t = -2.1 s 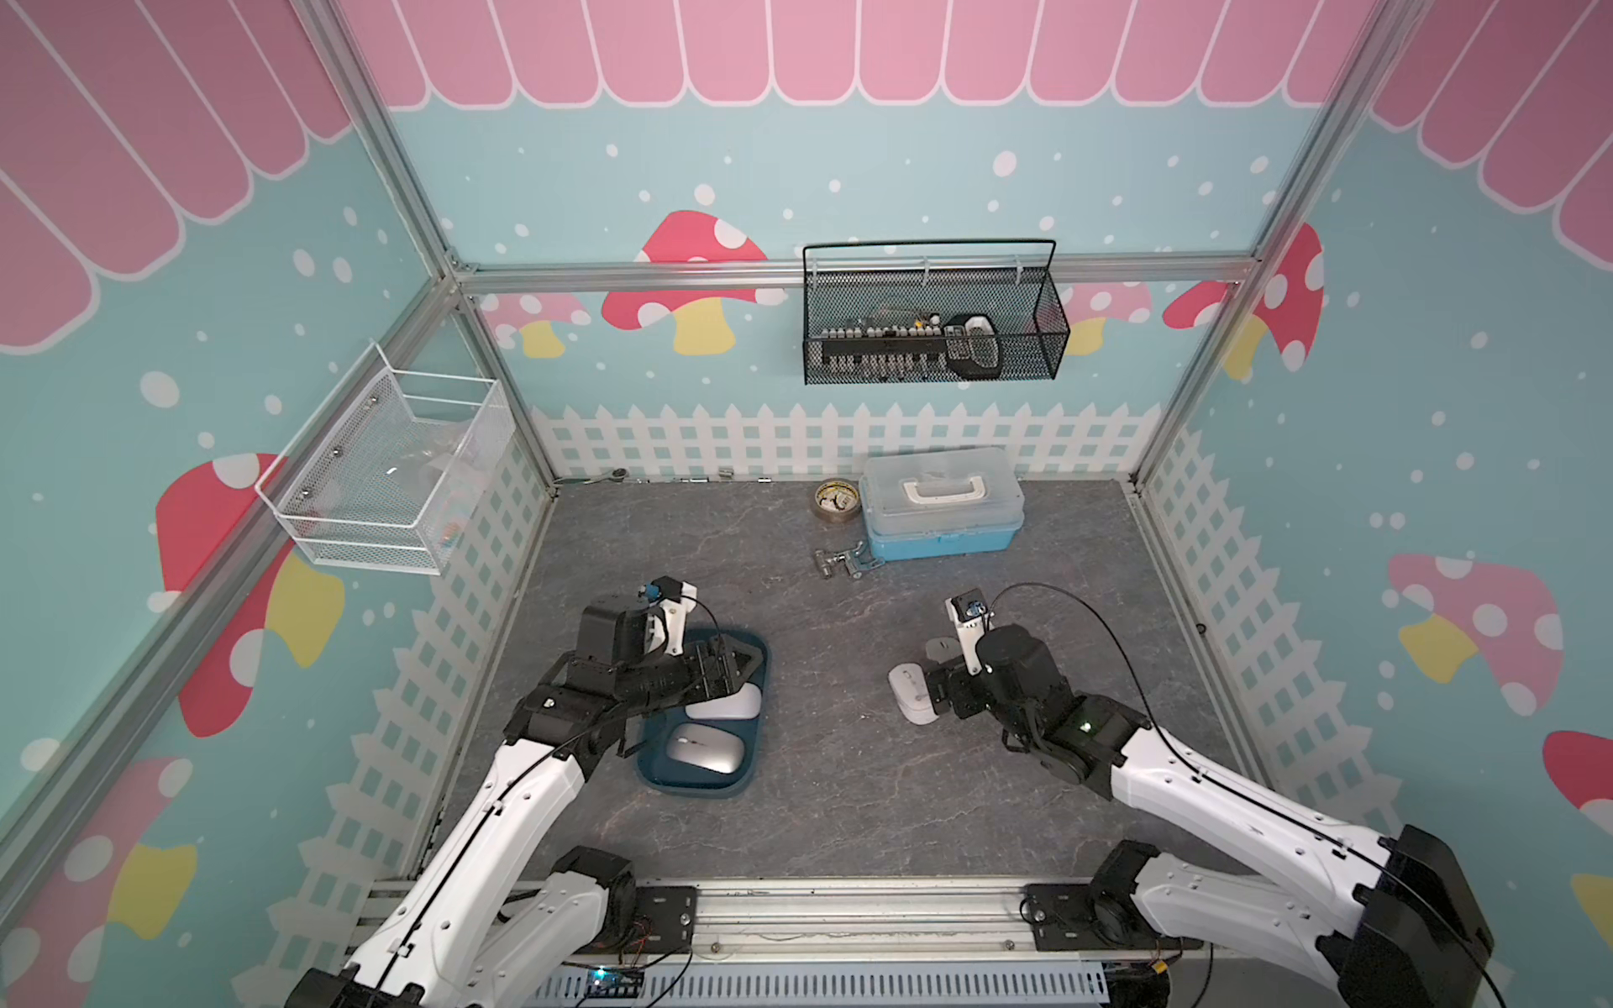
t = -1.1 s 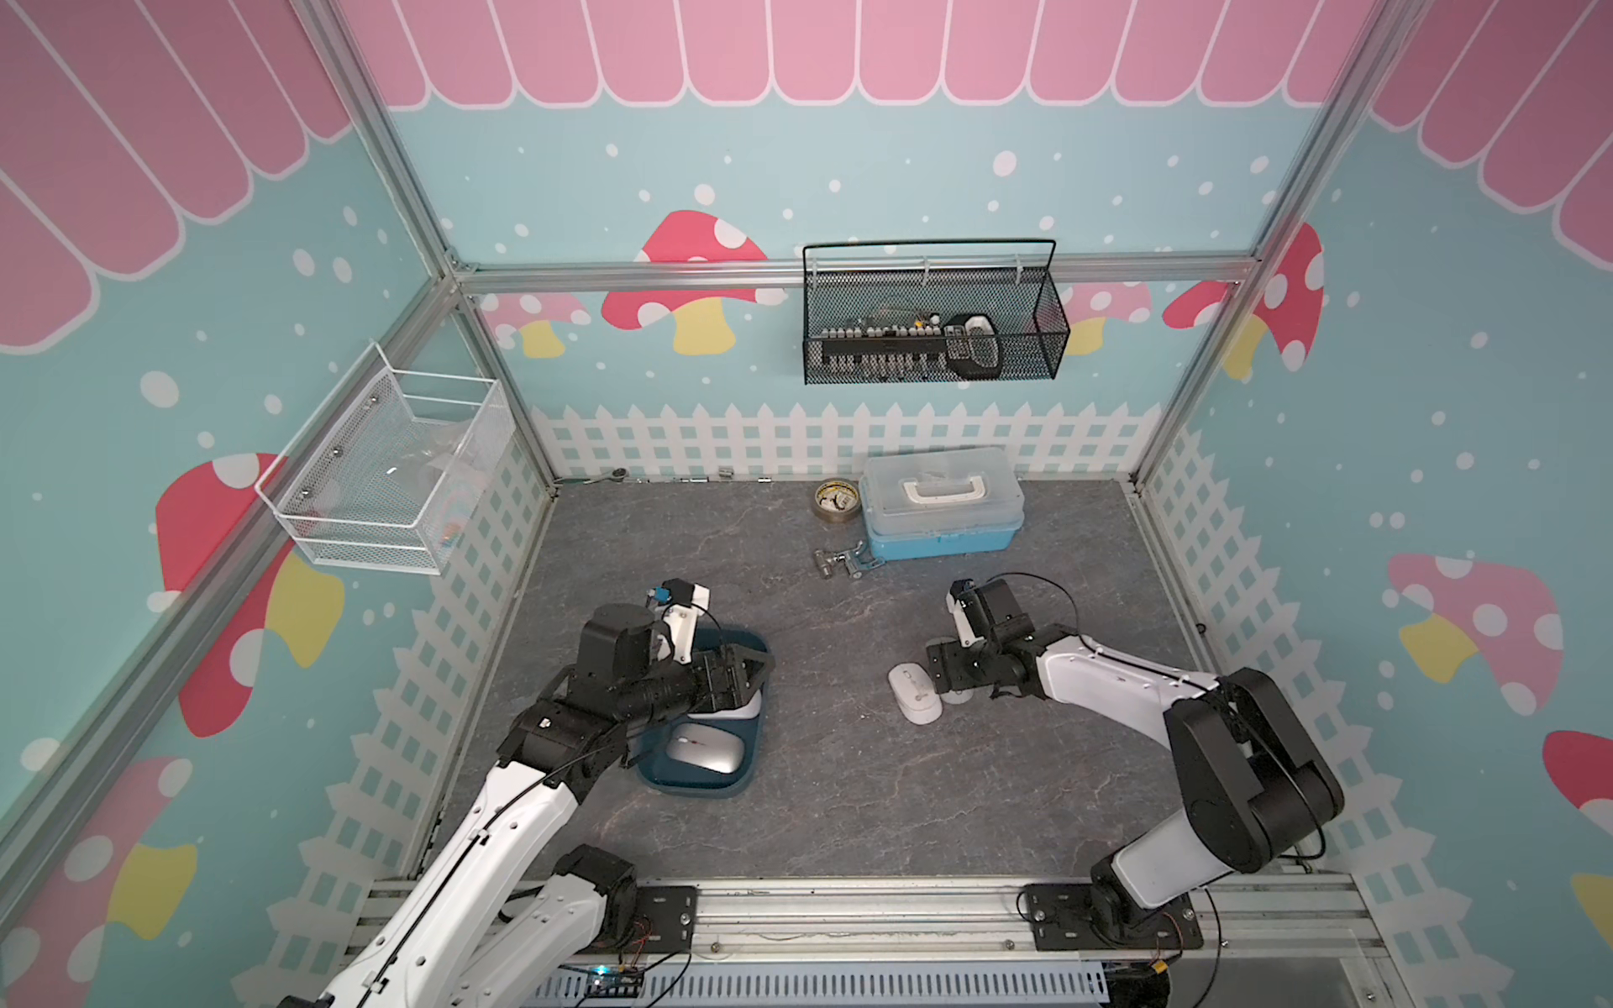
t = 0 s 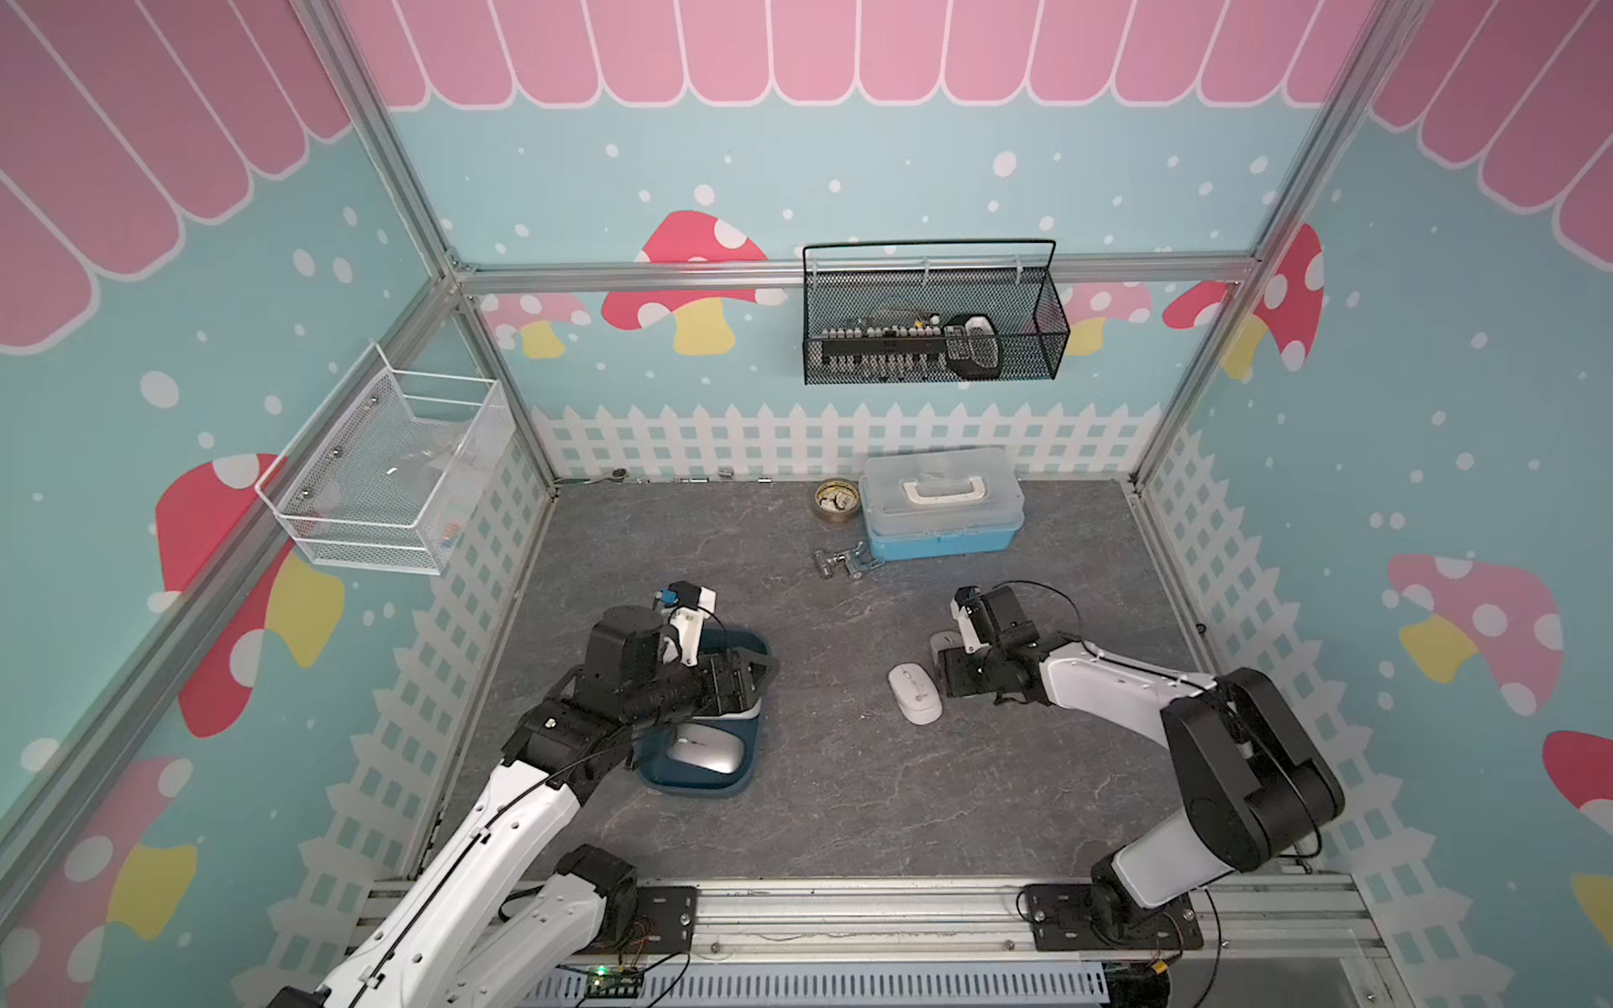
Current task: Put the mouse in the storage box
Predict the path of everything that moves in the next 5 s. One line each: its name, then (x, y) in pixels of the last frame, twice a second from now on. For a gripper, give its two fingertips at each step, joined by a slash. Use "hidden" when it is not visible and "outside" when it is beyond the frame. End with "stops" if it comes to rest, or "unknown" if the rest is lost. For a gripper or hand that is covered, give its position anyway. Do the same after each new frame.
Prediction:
gray computer mouse: (953, 668) (949, 622) (870, 712) (852, 735) (851, 733) (828, 719) (760, 675) (712, 661) (716, 663) stops
robot's left gripper: (732, 669)/(777, 666) (754, 680)/(790, 678) (797, 710)/(822, 708) (831, 739)/(861, 737) (844, 747)/(867, 743) (844, 745)/(860, 743) (741, 674)/(755, 663) (718, 671)/(732, 658) (723, 673)/(737, 660) (724, 680)/(744, 660) (703, 672)/(736, 647)
robot's right gripper: (940, 672)/(977, 666) (932, 645)/(965, 626) (861, 748)/(877, 701) (845, 765)/(858, 714) (841, 762)/(855, 712) (837, 769)/(855, 705) (844, 763)/(872, 689) (848, 756)/(880, 688) stops

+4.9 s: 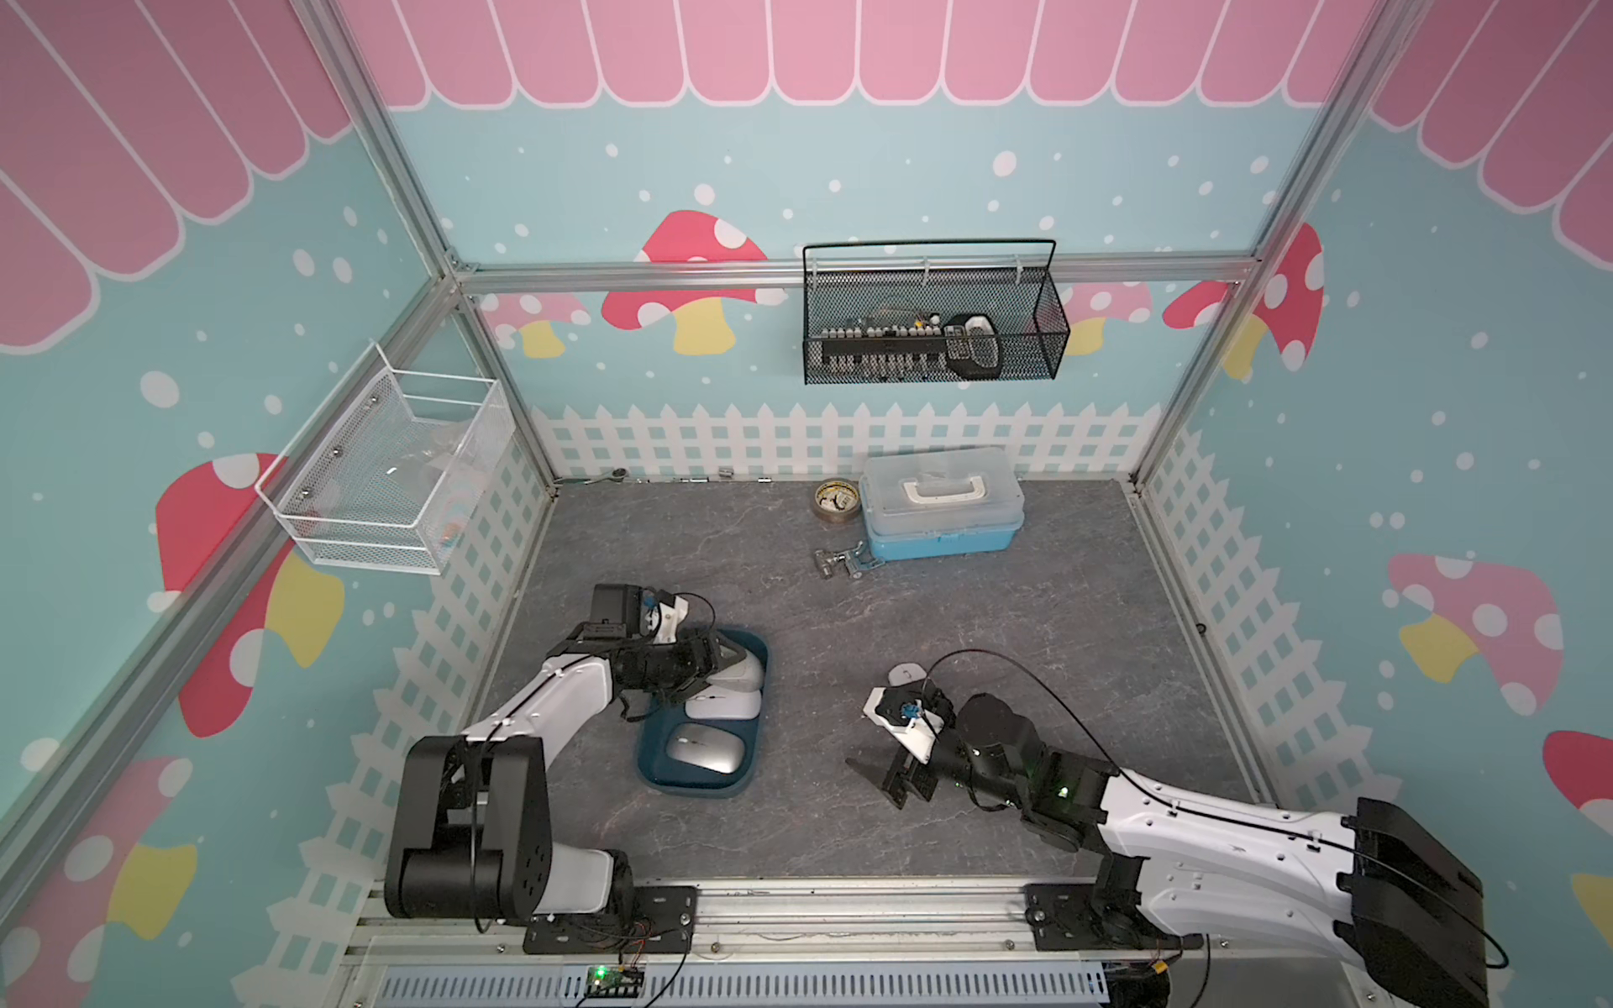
white computer mouse: (915, 693) hidden (915, 693) (914, 693) (909, 688) (904, 665) (883, 686) (861, 719) (856, 726) (854, 726) (772, 686)
robot's left gripper: (714, 679)/(744, 654) (663, 638)/(705, 614) (661, 643)/(703, 625) (667, 648)/(710, 631) (672, 650)/(714, 633) (736, 671)/(767, 660) (818, 719)/(842, 722) (840, 731)/(867, 731) (847, 727)/(862, 727) (846, 721)/(857, 721) (739, 665)/(750, 659)
robot's right gripper: (849, 760)/(882, 694) (849, 724)/(892, 672) (879, 694)/(928, 663) (893, 715)/(934, 693) (898, 711)/(931, 696) (895, 675)/(925, 654) (864, 736)/(880, 691) (855, 755)/(867, 708) (853, 759)/(865, 711) (850, 771)/(870, 693) (849, 769)/(871, 694)

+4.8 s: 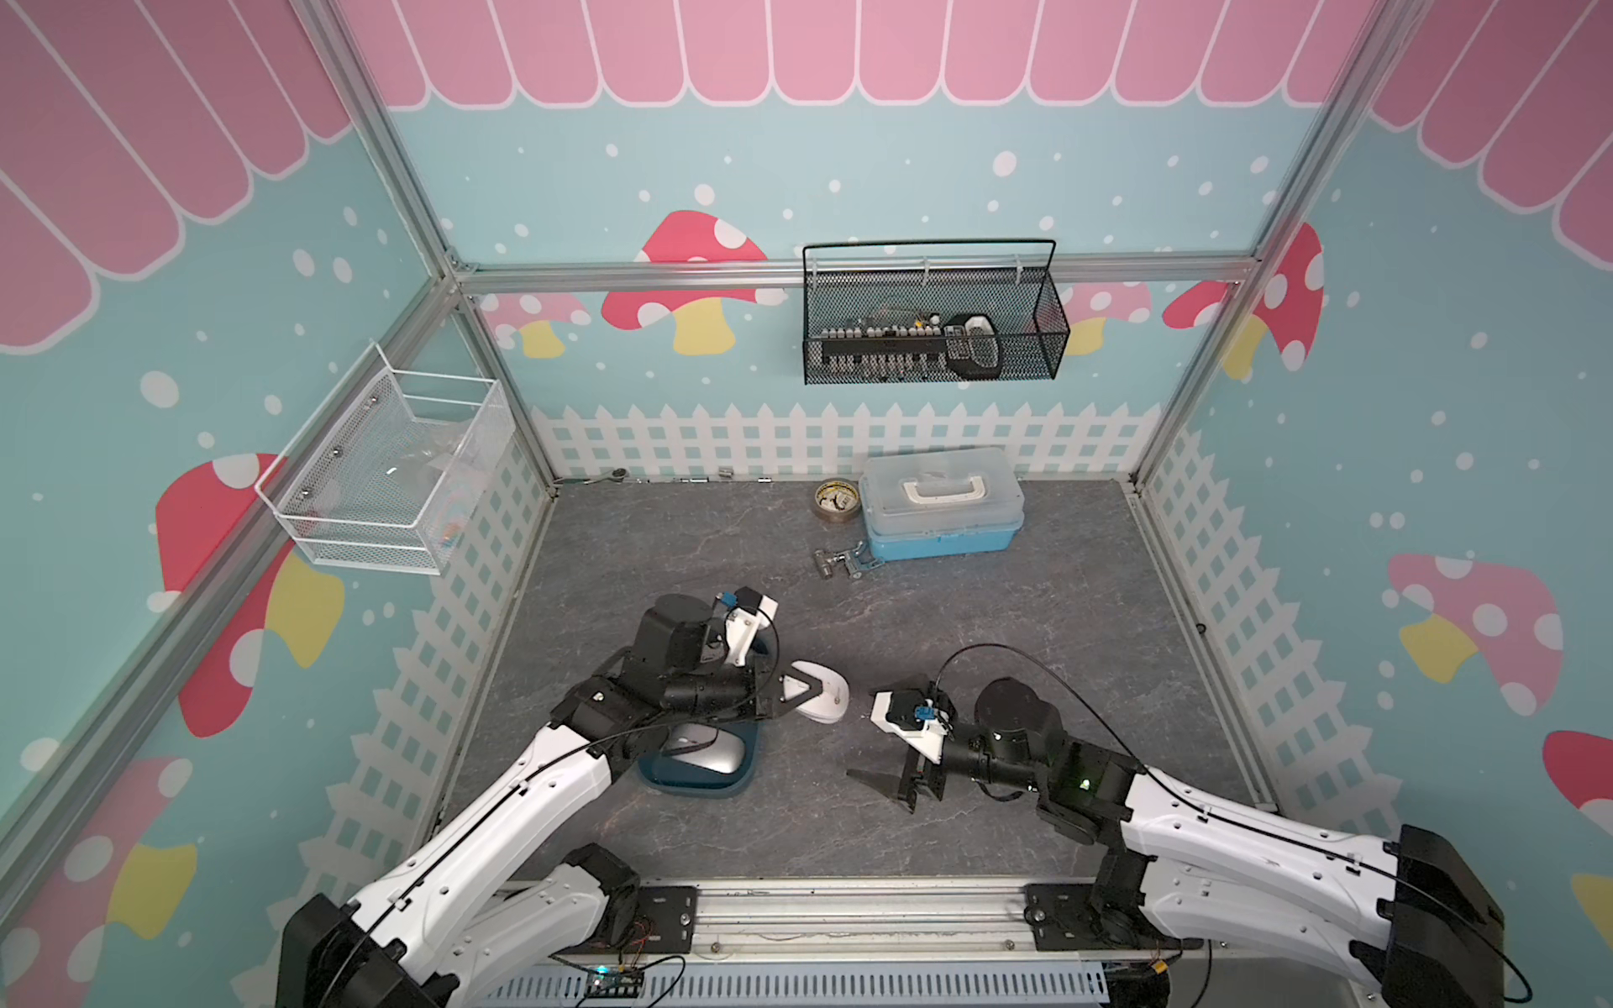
white computer mouse: (814, 690) (723, 680) (715, 694) (719, 706) (723, 719) (722, 731) stops
robot's left gripper: (807, 690)/(818, 688) (721, 684)/(733, 676) (713, 695)/(725, 686) (718, 706)/(730, 696) (712, 715)/(739, 693) (693, 686)/(725, 665) (669, 611)/(706, 595) (607, 584)/(664, 571) (613, 632)/(667, 618) (624, 614)/(682, 608) (631, 599)/(695, 597)
robot's right gripper: (849, 771)/(870, 695) (848, 770)/(870, 696) (848, 770)/(870, 696) (849, 766)/(873, 692) (850, 767)/(875, 694) (852, 760)/(879, 689) (879, 705)/(927, 645) (1011, 585)/(1090, 579) (1047, 654)/(1117, 657) (1053, 606)/(1122, 611) (1060, 629)/(1132, 635)

